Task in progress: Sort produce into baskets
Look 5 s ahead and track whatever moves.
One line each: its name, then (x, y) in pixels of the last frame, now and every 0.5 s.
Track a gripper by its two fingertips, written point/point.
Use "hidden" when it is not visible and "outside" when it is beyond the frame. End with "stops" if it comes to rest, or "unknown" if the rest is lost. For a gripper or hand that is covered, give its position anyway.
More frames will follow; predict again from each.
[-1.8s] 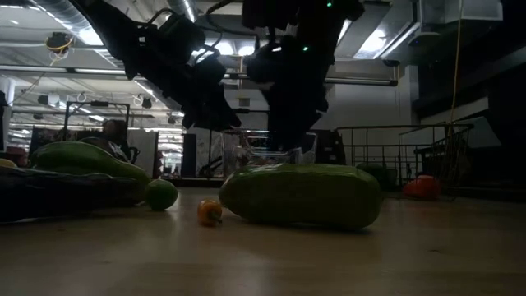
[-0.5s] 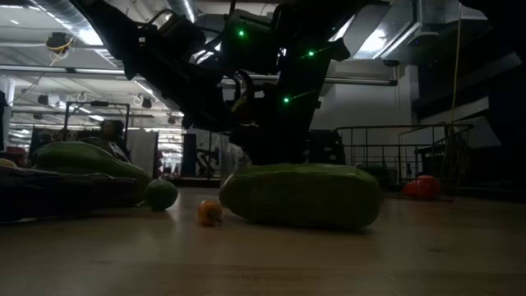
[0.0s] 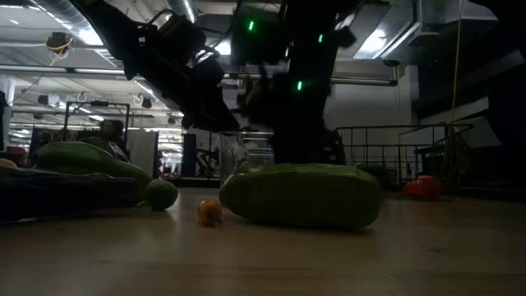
small dark red pepper: hidden (347, 84) (376, 79) (393, 108) (399, 188) stops
robot's left gripper: (233, 135)/(239, 129) (233, 135)/(239, 129) (233, 135)/(239, 129) (233, 135)/(239, 129) (233, 135)/(239, 129) (233, 135)/(239, 129) (233, 135)/(239, 129) (233, 133)/(238, 127) (219, 106)/(222, 99) (195, 119)/(198, 112) (193, 118)/(194, 109)
robot's right gripper: (281, 188)/(285, 187) (339, 94)/(341, 94) (374, 84)/(375, 82) (390, 108)/(393, 106) (390, 114)/(397, 110) (337, 94)/(344, 102) (309, 18)/(311, 41) (316, 5)/(317, 32) (311, 56)/(316, 92) (310, 127)/(318, 152) (286, 138)/(296, 166)

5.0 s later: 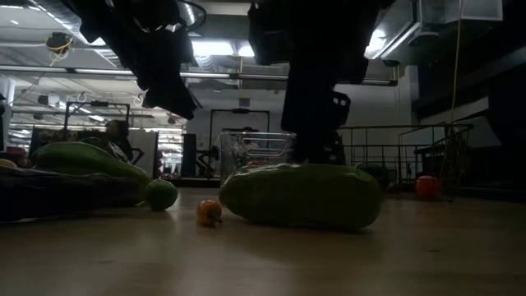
light green oblong squash: (301, 196) (301, 196) (301, 196) (323, 164) (344, 132) (364, 113) (374, 146) (383, 178) (385, 184) stops
robot's left gripper: (193, 118)/(195, 109) (191, 117)/(191, 107) (190, 118)/(191, 108) (190, 118)/(190, 108) (187, 120)/(186, 111) (180, 125)/(179, 116) (174, 129)/(173, 121) (161, 136)/(160, 128) (158, 137)/(159, 129) (148, 138)/(156, 130) (107, 125)/(129, 99)
robot's right gripper: (287, 132)/(296, 163) (304, 184)/(309, 208) (304, 198)/(306, 217) (313, 153)/(315, 173) (345, 98)/(349, 102) (361, 117)/(369, 114) (365, 121)/(374, 118) (362, 122)/(377, 117) (348, 120)/(366, 116) (320, 111)/(342, 111) (311, 106)/(334, 108)

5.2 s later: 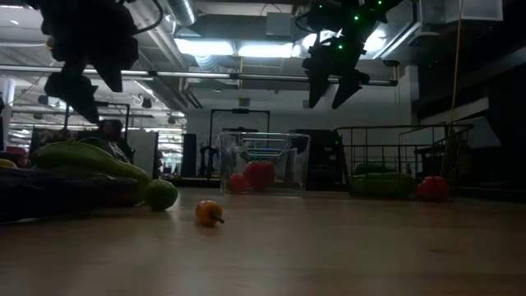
large dark red fruit: (96, 167) (96, 167) (96, 167) (134, 138) (172, 109) (212, 87) (242, 105) (246, 127) stops
robot's left gripper: (96, 122)/(117, 92) (86, 134)/(112, 111) (90, 155)/(119, 141) (90, 169)/(120, 160) (123, 153)/(146, 139) (213, 88)/(229, 62) (237, 113)/(254, 96) (240, 131)/(255, 117) stops

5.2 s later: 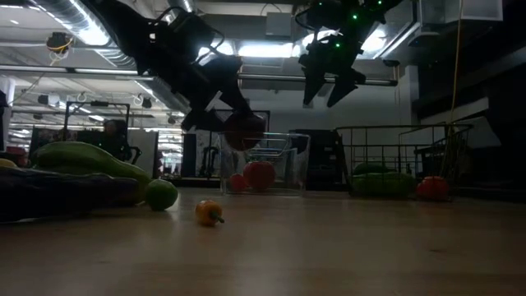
large dark red fruit: (244, 131) (259, 153) (273, 174) stops
robot's left gripper: (236, 135)/(253, 117) (237, 133)/(253, 117) (215, 120)/(230, 107) (170, 120)/(186, 114) (118, 128)/(142, 133) (115, 138)/(141, 147) (105, 151)/(130, 164) (95, 163)/(119, 180) (98, 168)/(115, 180) (99, 170)/(115, 181) (112, 171)/(131, 177)
robot's right gripper: (306, 103)/(329, 107) (306, 103)/(329, 107) (306, 103)/(329, 107) (306, 103)/(329, 107) (306, 103)/(329, 107) (306, 103)/(328, 107) (304, 102)/(326, 108) (302, 101)/(324, 108) (307, 95)/(326, 101) (349, 39)/(360, 52) (365, 66)/(367, 82)

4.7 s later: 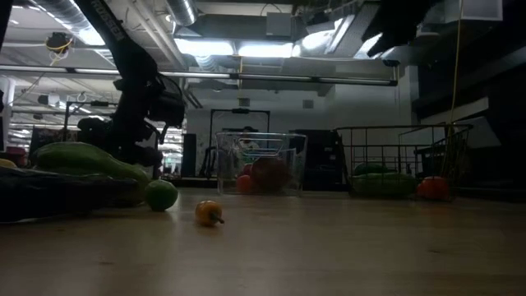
round orange fruit: hidden (136, 169) (188, 134) (215, 135) (241, 136) (239, 152) (236, 167) (235, 177) stops
small red fruit: (246, 184) (246, 184) (246, 184) (246, 184) (246, 184) (261, 184) (277, 185) (286, 185) stops
robot's left gripper: (103, 170)/(119, 179) (129, 166)/(149, 167) (183, 135)/(200, 127) (232, 116)/(246, 102) (232, 139)/(249, 127) (235, 129)/(252, 113) (239, 104)/(252, 77) (243, 96)/(252, 67) (195, 111)/(212, 70) (135, 148)/(147, 123) (122, 190)/(125, 179)
robot's right gripper: (362, 41)/(367, 56) (368, 89)/(368, 102) (350, 106)/(350, 118) (337, 113)/(339, 124) stops

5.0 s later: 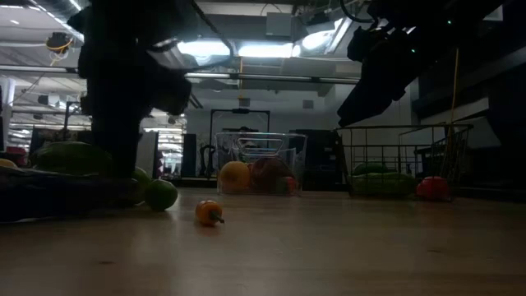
green tapered squash: (87, 173) (72, 173) (117, 115) (277, 58) (326, 79) (359, 103) (358, 111) (362, 127) (370, 172) (372, 181) (372, 181)
robot's left gripper: (122, 190)/(125, 179) (114, 200)/(113, 195) (168, 141)/(175, 123) (306, 55)/(317, 33) (344, 60)/(356, 45) (352, 97)/(363, 83) (352, 109)/(362, 93) (354, 109)/(368, 89) (354, 91)/(372, 69) (312, 80)/(328, 59) (214, 113)/(214, 93)
robot's right gripper: (338, 114)/(340, 125) (338, 114)/(340, 125) (331, 100)/(333, 112) (336, 28)/(334, 49) outside outside/(339, 1) outside/(339, 1) outside/(339, 1) outside/(344, 6) outside/(346, 9) (336, 8)/(334, 35)

